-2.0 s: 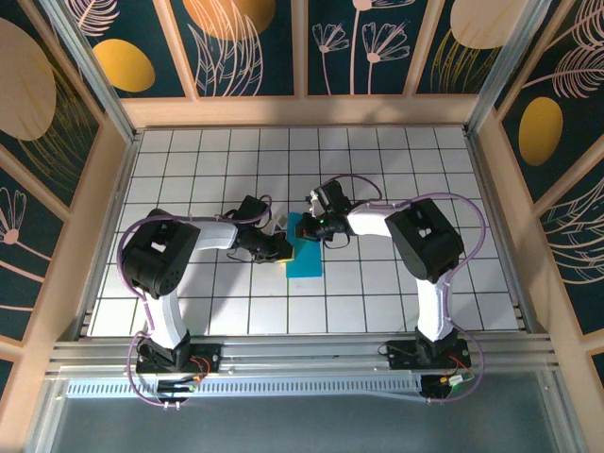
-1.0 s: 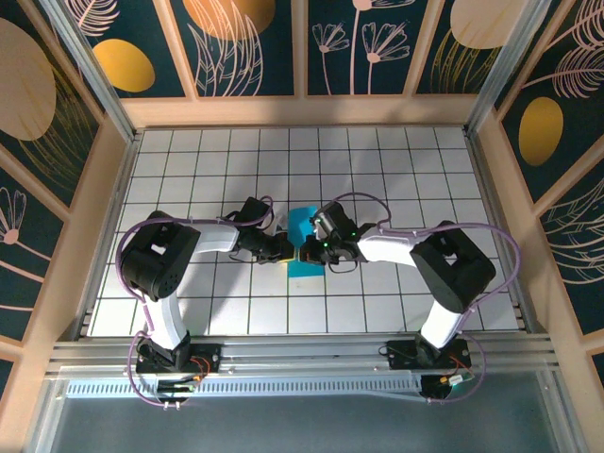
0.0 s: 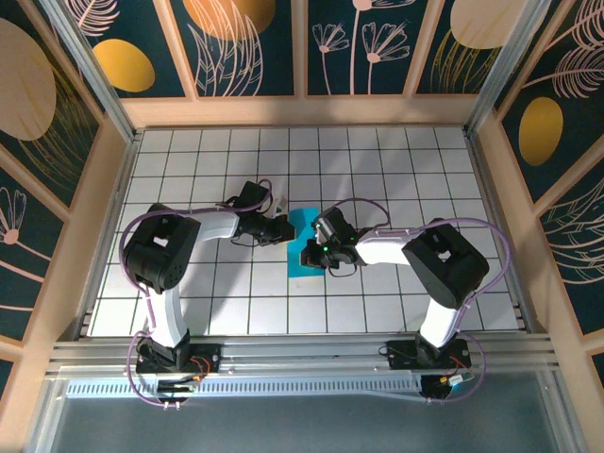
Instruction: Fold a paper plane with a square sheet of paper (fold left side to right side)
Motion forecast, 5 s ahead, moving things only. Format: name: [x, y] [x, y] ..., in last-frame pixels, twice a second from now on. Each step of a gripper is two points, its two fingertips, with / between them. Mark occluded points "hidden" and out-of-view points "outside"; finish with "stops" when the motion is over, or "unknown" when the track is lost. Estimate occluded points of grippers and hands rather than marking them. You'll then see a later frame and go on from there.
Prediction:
robot's left gripper: [294, 238]/[294, 238] [295, 240]/[295, 240] [295, 239]/[295, 239] [297, 231]/[297, 231] [292, 208]/[292, 207] [287, 204]/[287, 204] [291, 222]/[291, 222] [296, 220]/[296, 220] [292, 209]/[292, 209] [286, 202]/[286, 202] [283, 231]/[283, 231]

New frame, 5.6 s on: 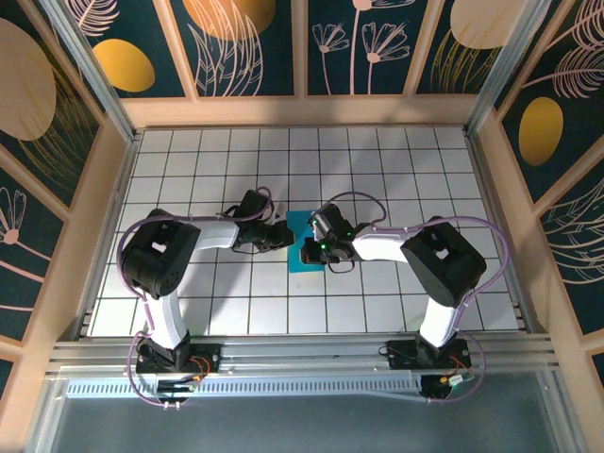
robot's left gripper: [293, 243]/[293, 243] [292, 243]/[292, 243] [292, 243]/[292, 243] [292, 243]/[292, 243] [292, 244]/[292, 244] [292, 244]/[292, 244] [292, 243]/[292, 243] [292, 243]/[292, 243] [292, 243]/[292, 243] [286, 232]/[294, 231] [293, 245]/[307, 253]
robot's right gripper: [304, 260]/[304, 260] [299, 260]/[304, 260] [321, 258]/[333, 261] [319, 268]/[328, 272] [317, 267]/[326, 270] [315, 266]/[323, 270] [314, 259]/[321, 263] [310, 249]/[316, 253] [314, 242]/[318, 244] stops

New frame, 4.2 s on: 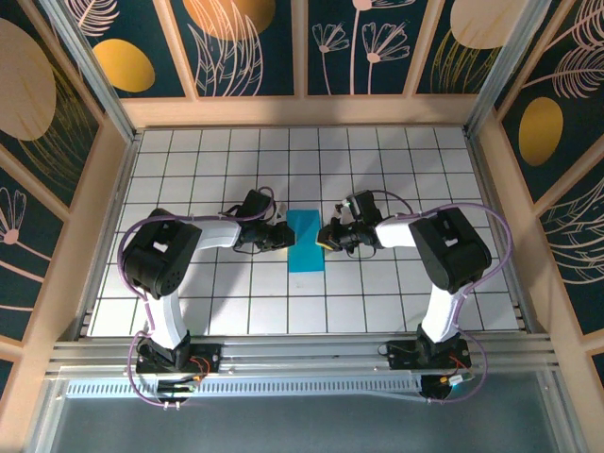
robot's left gripper: [292, 243]/[294, 243] [282, 224]/[293, 225] [300, 253]/[316, 265] [310, 256]/[327, 273] [315, 259]/[322, 266] [319, 262]/[319, 262] [317, 254]/[317, 254] [313, 256]/[313, 256] [313, 256]/[313, 256] [307, 254]/[307, 254] [298, 252]/[298, 252]
robot's right gripper: [317, 242]/[317, 243] [318, 241]/[318, 242] [319, 244]/[319, 244] [319, 244]/[319, 244] [319, 244]/[319, 244] [318, 242]/[320, 244] [332, 215]/[340, 222] [335, 254]/[335, 254] [317, 269]/[318, 269] stops

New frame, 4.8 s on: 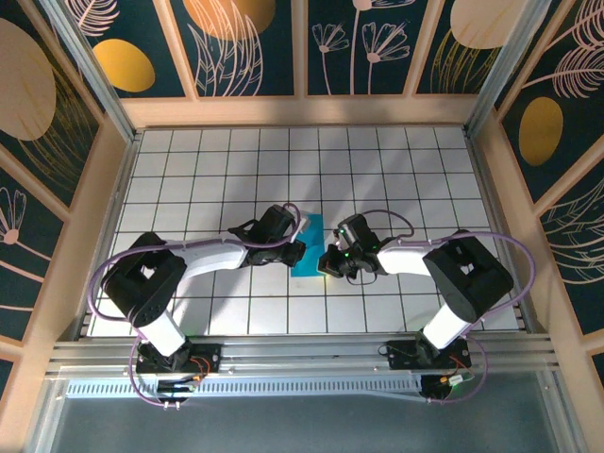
robot's right gripper: [319, 270]/[319, 270] [319, 270]/[320, 270] [319, 270]/[320, 270] [319, 270]/[320, 270] [319, 270]/[320, 270] [319, 270]/[320, 270] [319, 270]/[320, 270] [319, 267]/[319, 267] [310, 245]/[310, 245] stops

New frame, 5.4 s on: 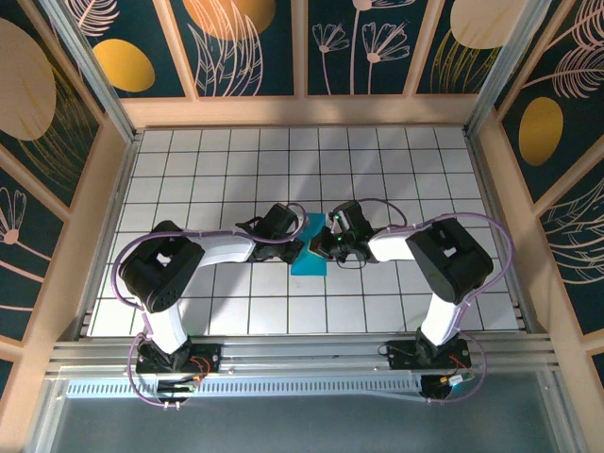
robot's left gripper: [296, 248]/[296, 248] [296, 248]/[296, 248] [291, 224]/[299, 228] [302, 260]/[302, 260] [305, 266]/[305, 266] [302, 262]/[302, 262] [302, 260]/[302, 260] [302, 259]/[302, 259] [302, 262]/[302, 262] [300, 267]/[300, 267] [300, 270]/[300, 270]

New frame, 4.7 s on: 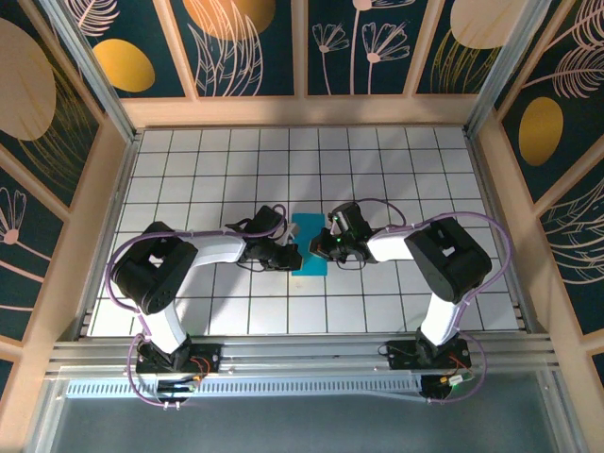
robot's right gripper: [311, 251]/[311, 251] [310, 251]/[311, 251] [310, 251]/[311, 251] [310, 251]/[310, 251] [309, 248]/[309, 248] [304, 258]/[304, 258] [306, 258]/[306, 258] [316, 250]/[316, 250] [327, 243]/[327, 243] [312, 248]/[312, 248] [312, 246]/[313, 246]

